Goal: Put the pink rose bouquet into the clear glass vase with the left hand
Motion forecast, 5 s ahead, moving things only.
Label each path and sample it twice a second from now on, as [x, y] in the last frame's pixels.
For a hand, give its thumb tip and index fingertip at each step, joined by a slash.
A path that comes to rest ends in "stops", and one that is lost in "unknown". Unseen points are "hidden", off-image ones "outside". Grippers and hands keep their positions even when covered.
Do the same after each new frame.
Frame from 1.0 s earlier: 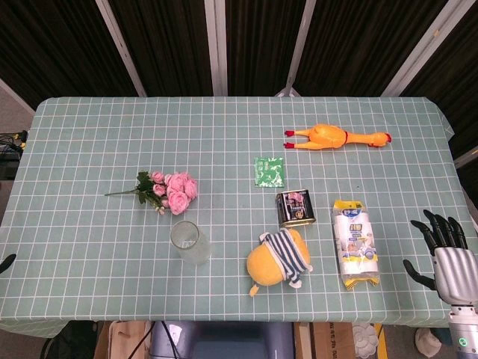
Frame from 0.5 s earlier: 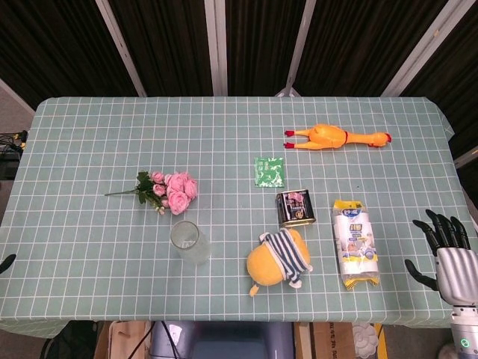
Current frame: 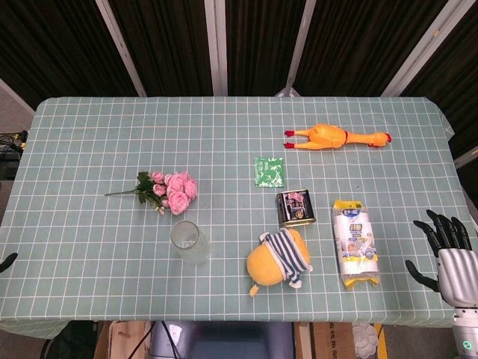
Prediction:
pink rose bouquet: [162, 191] [162, 191] [162, 191] [162, 191] [162, 191] [162, 191] [163, 191] [156, 184] [132, 159] [130, 149] [140, 168]
left robot hand: [16, 254]/[0, 206] [34, 235]/[13, 184] [78, 208]/[76, 155] [114, 207]/[116, 157] [140, 211]/[145, 163] [158, 212]/[166, 166] [166, 207]/[174, 167] [162, 198]/[167, 164] [137, 178]/[137, 134] [126, 175]/[126, 114] [138, 189]/[141, 126]

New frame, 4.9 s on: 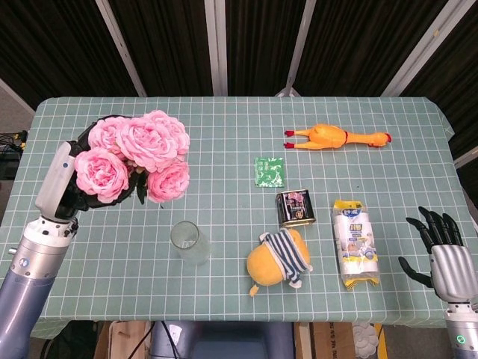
pink rose bouquet: [134, 161] [162, 197] [180, 215] [176, 212] [177, 217] [183, 258] [163, 253] [155, 243] stops
left robot hand: [133, 183]/[133, 120] [161, 212]/[172, 150] [166, 223]/[184, 159] [164, 224]/[184, 159] [165, 230]/[184, 167] [170, 250]/[202, 189] [156, 245]/[182, 187] [142, 242]/[164, 187] [124, 249]/[135, 194] [85, 256]/[78, 203] [43, 258]/[22, 209]
right robot hand: [400, 258]/[407, 218] [404, 257]/[412, 218] [406, 256]/[415, 217] [407, 255]/[416, 216] [408, 255]/[417, 216] [410, 255]/[419, 216] [408, 256]/[417, 217] [404, 257]/[412, 218] [403, 258]/[412, 218] [403, 259]/[410, 219] [400, 260]/[406, 221]

